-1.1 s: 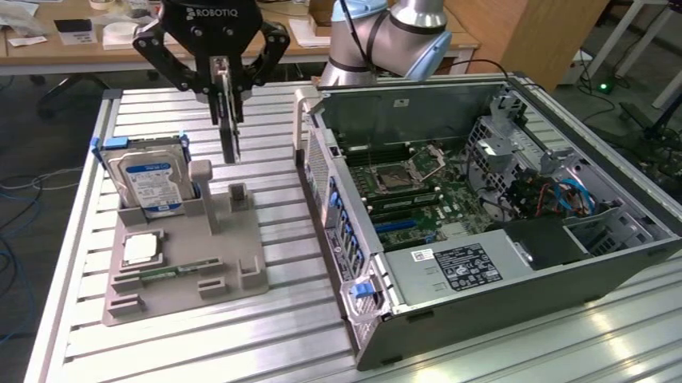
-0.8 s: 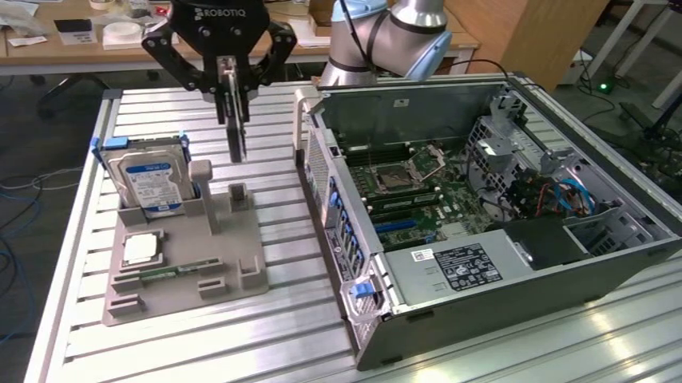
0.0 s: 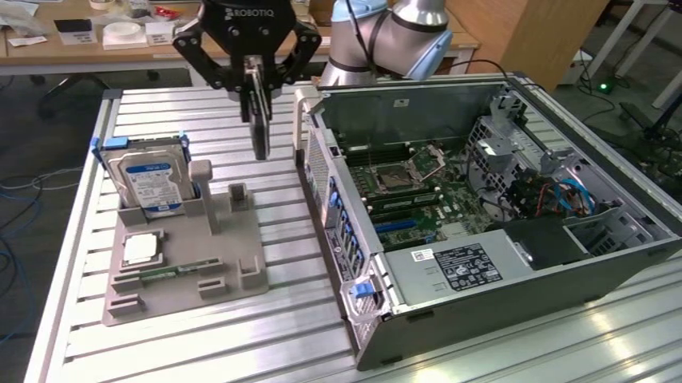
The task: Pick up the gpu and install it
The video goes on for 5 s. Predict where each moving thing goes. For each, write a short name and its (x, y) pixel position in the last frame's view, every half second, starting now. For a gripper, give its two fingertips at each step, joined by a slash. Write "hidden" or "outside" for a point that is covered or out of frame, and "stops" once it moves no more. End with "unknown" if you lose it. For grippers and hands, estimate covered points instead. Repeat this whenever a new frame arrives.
graphics card: (258, 114) (270, 113) (282, 111) (297, 111) (309, 110) (320, 110) (329, 110) (336, 110) (344, 110) (355, 109) (366, 109)
gripper: (264, 118)/(247, 119) (275, 117)/(259, 119) (286, 117)/(270, 118) (299, 116)/(283, 117) (311, 115)/(295, 116) (320, 115)/(304, 116) (327, 115)/(312, 116) (334, 115)/(318, 116) (342, 115)/(327, 116) (354, 114)/(339, 115) (366, 114)/(351, 115)

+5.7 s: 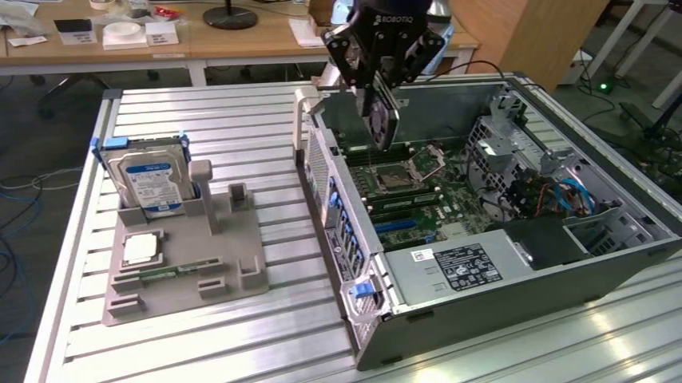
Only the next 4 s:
graphics card: (380, 109) (388, 107) (399, 107) (411, 106) (424, 105) (437, 104) (448, 103) (459, 103) (467, 102)
gripper: (377, 113)/(363, 114) (384, 113)/(370, 114) (395, 112)/(381, 113) (406, 111)/(393, 112) (417, 110)/(404, 111) (429, 110)/(416, 111) (440, 109)/(427, 110) (451, 108)/(438, 109) (462, 108)/(450, 108)

